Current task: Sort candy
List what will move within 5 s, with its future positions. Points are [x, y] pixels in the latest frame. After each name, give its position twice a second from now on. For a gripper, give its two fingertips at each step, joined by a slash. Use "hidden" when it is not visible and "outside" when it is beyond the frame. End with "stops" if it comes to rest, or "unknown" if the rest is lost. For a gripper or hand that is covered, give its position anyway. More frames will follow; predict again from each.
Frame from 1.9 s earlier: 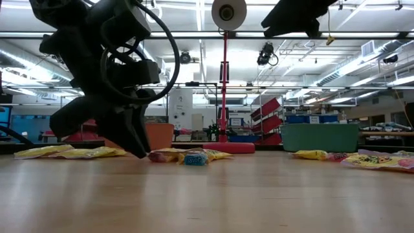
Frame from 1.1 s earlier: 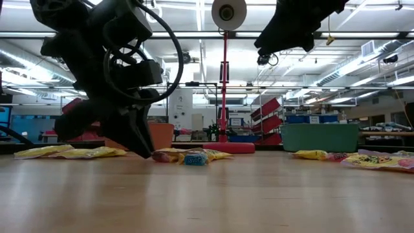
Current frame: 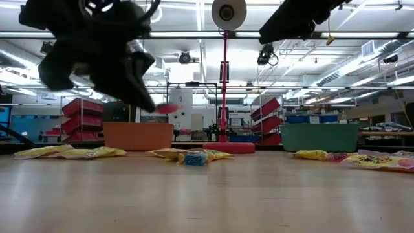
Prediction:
red wrapped candy: [167, 108] [193, 59] [199, 46] [205, 32] [207, 33] [207, 30] [207, 29] [220, 27] [274, 66] [308, 100] hidden
robot's left gripper: [153, 109]/[153, 109] [178, 66]/[178, 66] [192, 44]/[192, 44] [195, 39]/[195, 39] [195, 44]/[195, 44] [197, 38]/[197, 38] [196, 41]/[196, 41] [185, 64]/[186, 63] [183, 67]/[184, 66] stops
robot's right gripper: [261, 36]/[261, 41] [219, 29]/[220, 31] [218, 26]/[219, 30] [214, 26]/[216, 30] [213, 25]/[215, 27] [215, 27]/[215, 27] [216, 27]/[216, 27] [225, 24]/[225, 24] [279, 64]/[279, 64] [313, 97]/[314, 97] [312, 121]/[312, 121]

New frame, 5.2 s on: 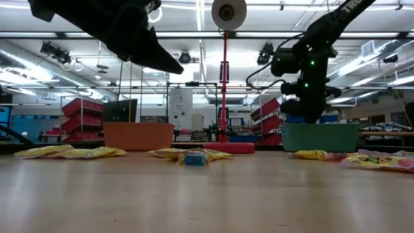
robot's left gripper: [180, 71]/[181, 71] [179, 73]/[180, 73] [172, 82]/[171, 82] [151, 105]/[149, 107] [149, 107]/[146, 109] [149, 107]/[146, 108] stops
robot's right gripper: [310, 127]/[310, 127] [305, 128]/[310, 126] [295, 102]/[301, 101] [246, 68]/[248, 72] [215, 92]/[217, 95] [207, 128]/[209, 130] [204, 153]/[208, 151] [206, 165]/[210, 163] stops

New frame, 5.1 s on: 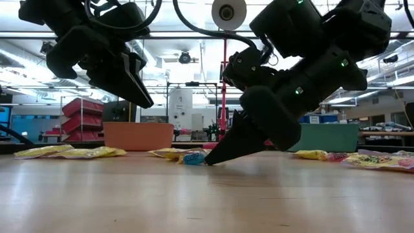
blue wrapped candy: [193, 159] [210, 116] [239, 81] [262, 82] [276, 94] [290, 107] [297, 118] hidden hidden hidden hidden
robot's left gripper: [151, 104]/[147, 105] [153, 102]/[150, 103] [153, 102]/[150, 102] [154, 101]/[151, 102] [154, 101]/[151, 102] [156, 99]/[153, 99] [156, 99]/[153, 99] [156, 99]/[153, 99] [156, 99]/[153, 99] [157, 98]/[154, 98] [159, 96]/[156, 96]
robot's right gripper: [209, 164]/[209, 164] [219, 118]/[219, 118] [249, 72]/[249, 72] [279, 86]/[279, 86] [300, 99]/[300, 99] [301, 107]/[301, 107] [299, 118]/[299, 118] [301, 123]/[301, 123] [299, 122]/[302, 122] [283, 86]/[286, 87] [269, 59]/[270, 62]

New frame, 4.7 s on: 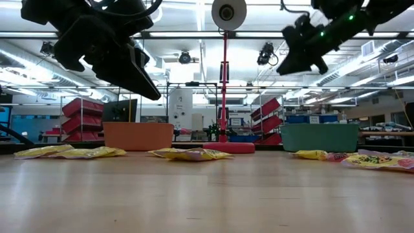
robot's left gripper: [158, 97]/[155, 97] [159, 96]/[157, 95] [164, 91]/[162, 90] [158, 98]/[157, 99] [138, 92]/[135, 93] [114, 80]/[112, 81] [94, 84]/[92, 86] [96, 80]/[95, 82] stops
robot's right gripper: [276, 72]/[279, 73] [275, 57]/[274, 60] [306, 98]/[304, 100] [287, 108]/[285, 109] [226, 90]/[226, 90] [184, 94]/[185, 94] [165, 113]/[165, 113] [156, 117]/[156, 117] [162, 138]/[162, 138] [169, 147]/[169, 147] [177, 148]/[177, 148]

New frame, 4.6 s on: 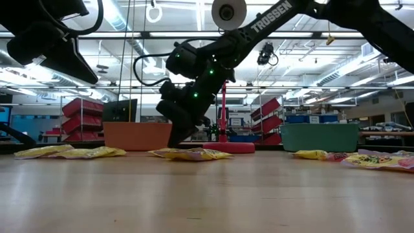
robot's left gripper: [97, 80]/[96, 81] [97, 80]/[96, 82] [97, 80]/[97, 81] [99, 78]/[98, 80] [99, 78]/[98, 80] [99, 78]/[98, 80] [97, 92]/[96, 93] [97, 93]/[97, 94] [97, 93]/[97, 94] [122, 63]/[120, 63] [124, 59]/[122, 59]
robot's right gripper: [170, 148]/[170, 148] [178, 146]/[178, 146] [190, 141]/[190, 141] [181, 141]/[182, 138] [182, 146]/[183, 143] [185, 154]/[186, 151] stops

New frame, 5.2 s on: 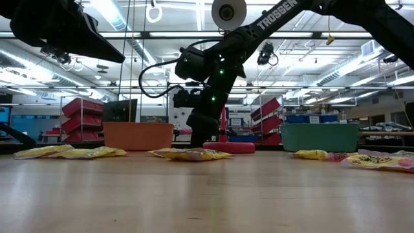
small grey wrapped candy: hidden hidden [217, 103] [253, 139] [262, 143] [271, 146] [278, 150] stops
robot's left gripper: [124, 59]/[122, 59] [133, 40]/[131, 40] [151, 11]/[149, 10] [158, 12]/[156, 10] [158, 12]/[157, 10] [158, 12]/[157, 10] [158, 12]/[156, 10] [157, 18]/[155, 17] [156, 20]/[154, 19] [156, 20]/[154, 19] [154, 28]/[151, 27]
robot's right gripper: [192, 153]/[193, 152] [201, 131]/[201, 130] [218, 85]/[218, 85] [259, 79]/[259, 79] [285, 95]/[285, 95] [281, 106]/[281, 106] [266, 113]/[266, 113] [261, 120]/[261, 120] [266, 130]/[266, 130] [271, 132]/[271, 132] [280, 141]/[281, 141]

